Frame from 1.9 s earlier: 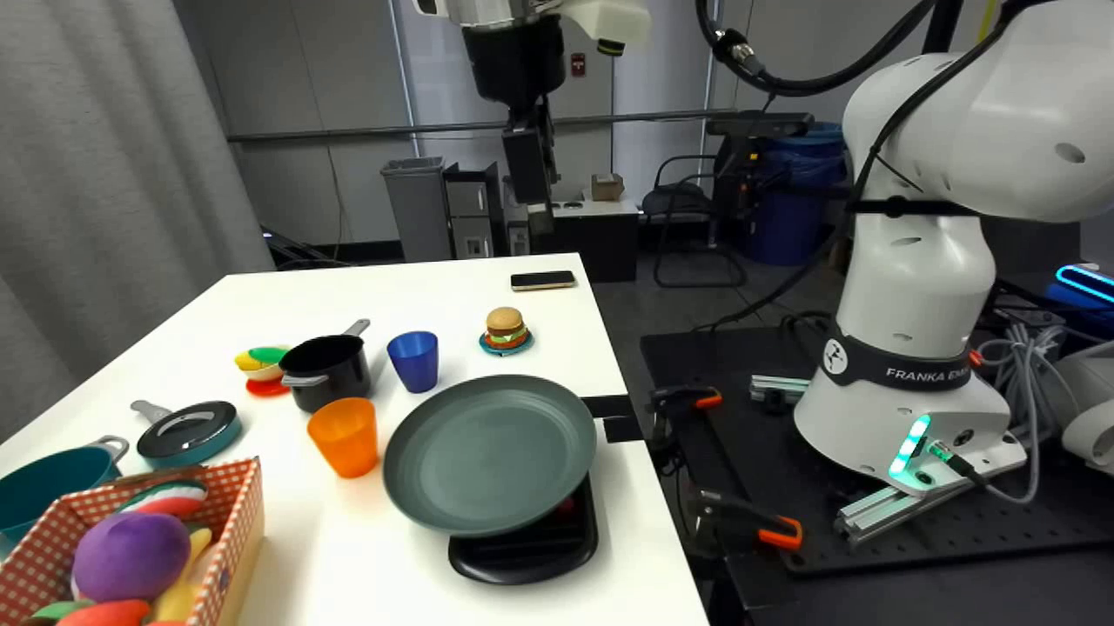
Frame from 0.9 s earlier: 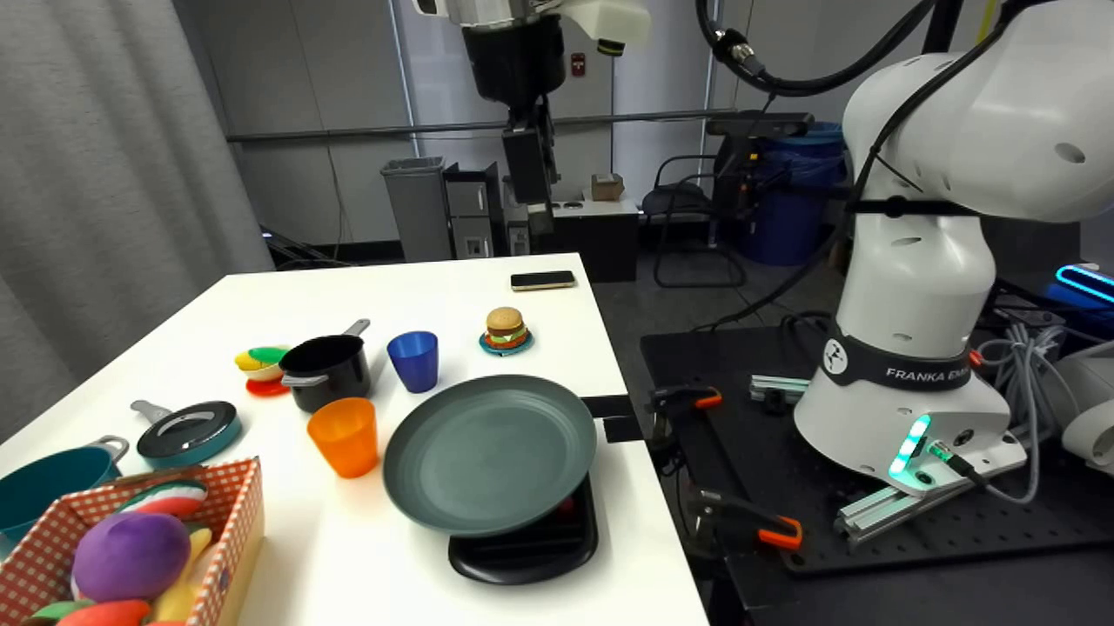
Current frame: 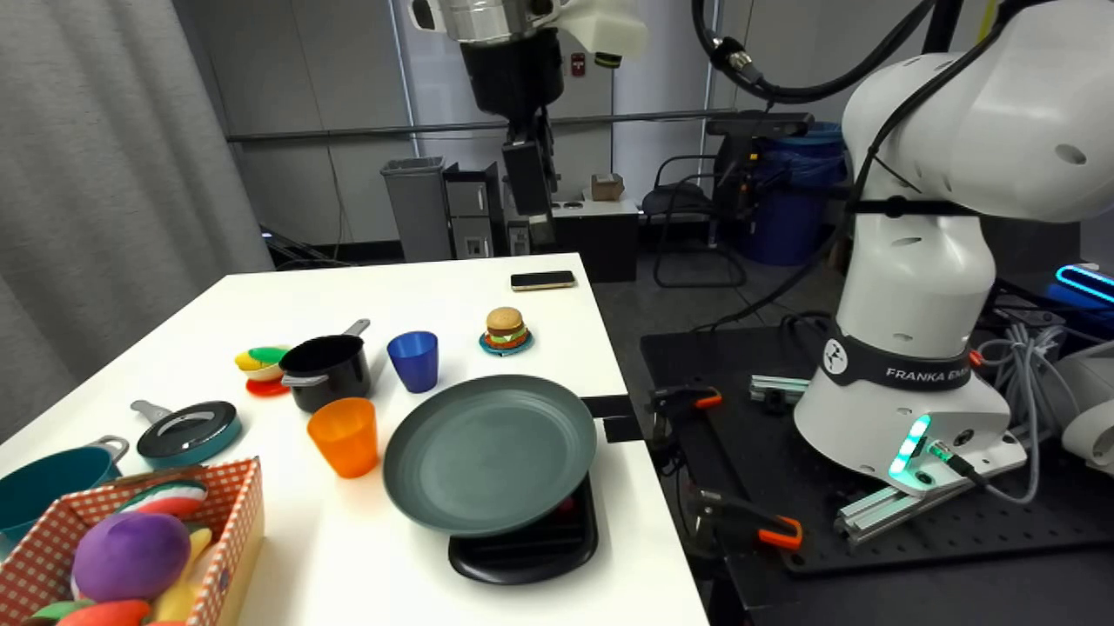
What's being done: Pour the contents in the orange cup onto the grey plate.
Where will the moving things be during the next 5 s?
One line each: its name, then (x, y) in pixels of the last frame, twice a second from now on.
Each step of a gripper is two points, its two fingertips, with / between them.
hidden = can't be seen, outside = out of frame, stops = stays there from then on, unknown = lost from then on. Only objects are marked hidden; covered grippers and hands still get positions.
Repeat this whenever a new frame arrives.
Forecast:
gripper: (545, 191)/(543, 237) (513, 236)/(513, 287) (467, 287)/(467, 343) (412, 321)/(404, 382) (379, 351)/(366, 415) (365, 370)/(349, 435) (358, 375)/(341, 440) (357, 375)/(341, 441) (358, 376)/(341, 441) (352, 379)/(332, 442) (333, 403)/(311, 469)

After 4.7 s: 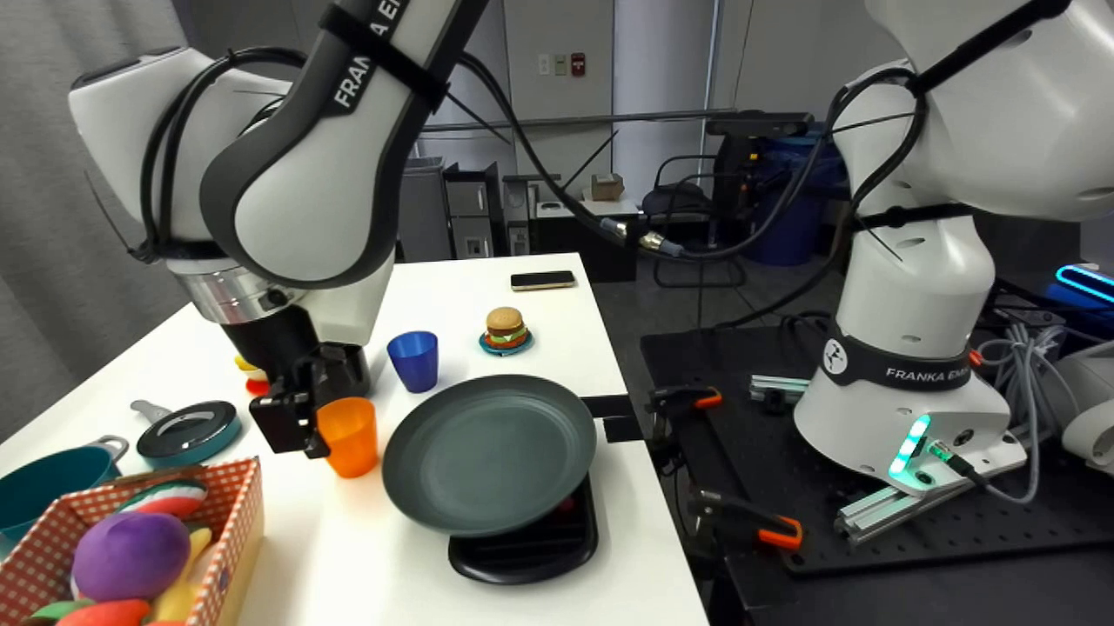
gripper: (343, 387)/(322, 450) (326, 417)/(302, 485) (318, 425)/(289, 496) (316, 425)/(280, 497) (318, 425)/(282, 497) (353, 396)/(321, 459) (387, 375)/(359, 431) (376, 382)/(346, 440) (362, 393)/(332, 454) (360, 407)/(332, 470) (360, 409)/(331, 473)

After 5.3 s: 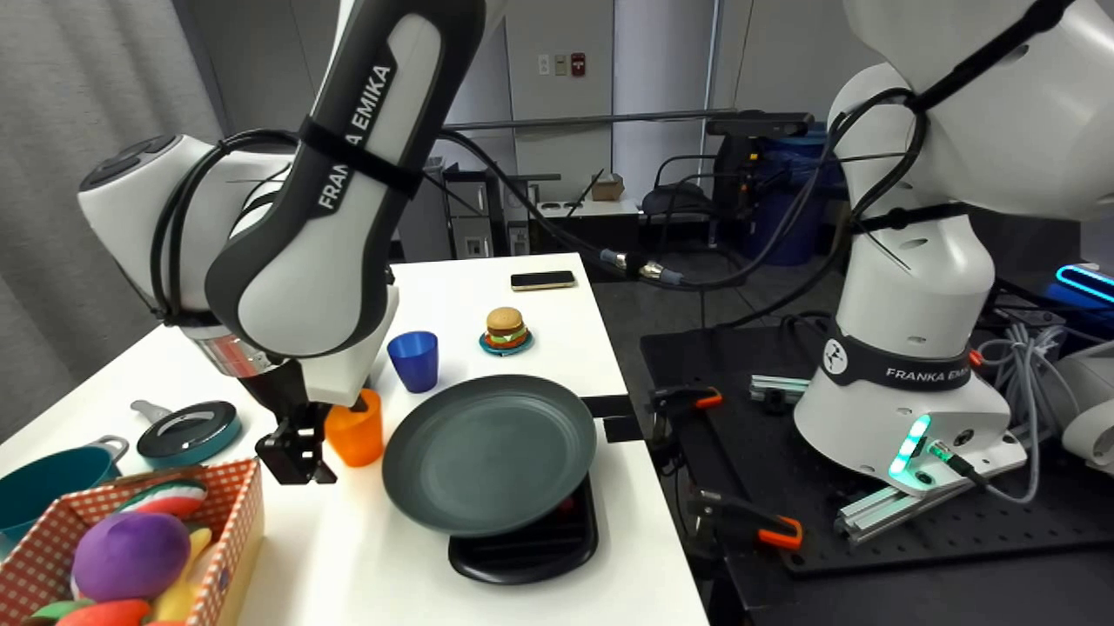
orange cup: (353, 428) (353, 428) (353, 428) (353, 428) (354, 428) (355, 428) (348, 427) (347, 416) (356, 399) (388, 385) (423, 390)
gripper: (358, 411)/(330, 476) (359, 411)/(331, 476) (359, 411)/(331, 476) (359, 411)/(331, 476) (365, 414)/(339, 477) (352, 441)/(338, 474) (338, 454)/(336, 457) (335, 438)/(334, 442) (345, 425)/(344, 429) (384, 405)/(383, 409) (425, 414)/(424, 418)

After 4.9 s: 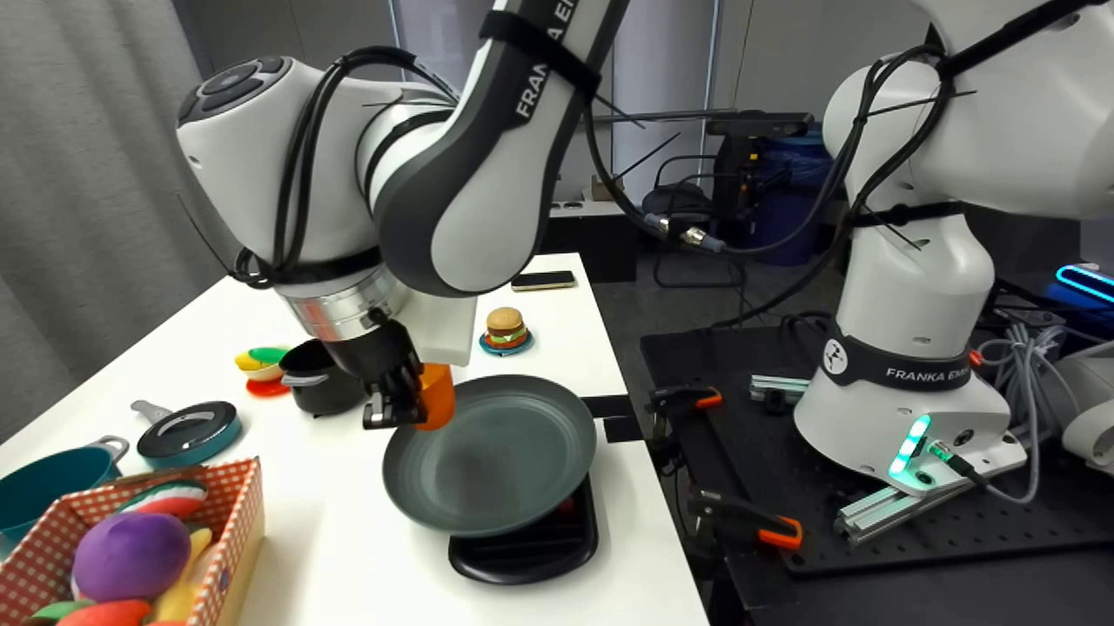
orange cup: (420, 388) (432, 396) (444, 405) (449, 433) (409, 424) (368, 384) (375, 382) (394, 391) (410, 395) (400, 367) (380, 311)
gripper: (417, 413)/(417, 417) (437, 403)/(436, 407) (449, 412)/(448, 417) (445, 461)/(444, 465) (405, 439)/(403, 441) (369, 390)/(369, 392) (369, 382)/(371, 384) (393, 378)/(397, 378) (454, 410)/(459, 410) (439, 378)/(445, 377) (422, 309)/(428, 309)

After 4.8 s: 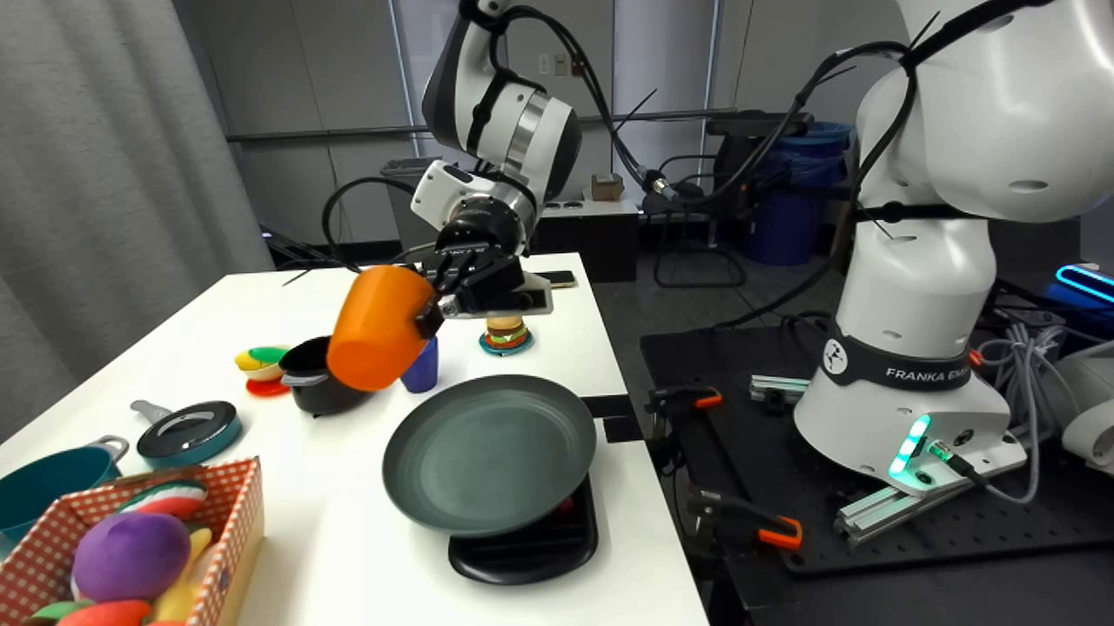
orange cup: (381, 327) (379, 288) (377, 252) (376, 206) (371, 185) (357, 182) (334, 202) (295, 270) (277, 316) (299, 334) (336, 353)
yellow toy fry: hidden hidden hidden (461, 409) (470, 430) (473, 444) stops
yellow toy fry: hidden hidden hidden (421, 285) (447, 373) (463, 426) stops
gripper: (424, 335)/(430, 334) (424, 298)/(430, 297) (423, 261)/(430, 261) (424, 208)/(431, 207) (418, 191)/(425, 190) (406, 186)/(412, 185) (380, 198)/(387, 197) (325, 281)/(330, 280) (297, 325)/(300, 325) (312, 341)/(314, 341) (348, 359)/(349, 360)

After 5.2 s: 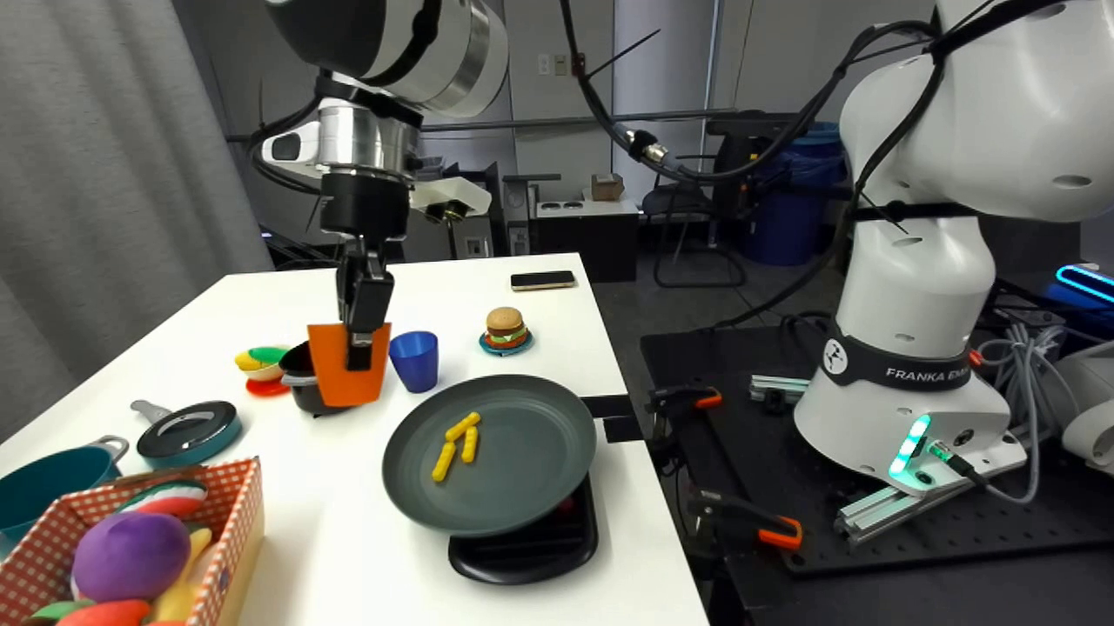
orange cup: (350, 363) (350, 368) (331, 384) (318, 403) (317, 420) (322, 431) (325, 438) (326, 445) (329, 450) stops
gripper: (360, 368)/(362, 369) (361, 375)/(361, 377) (336, 401)/(336, 404) (315, 419)/(314, 422) (316, 444)/(315, 447) (321, 451)/(320, 454) (325, 461)/(324, 464) (321, 468)/(320, 471) (324, 470)/(323, 473) (322, 466)/(317, 482) (328, 444)/(313, 493)

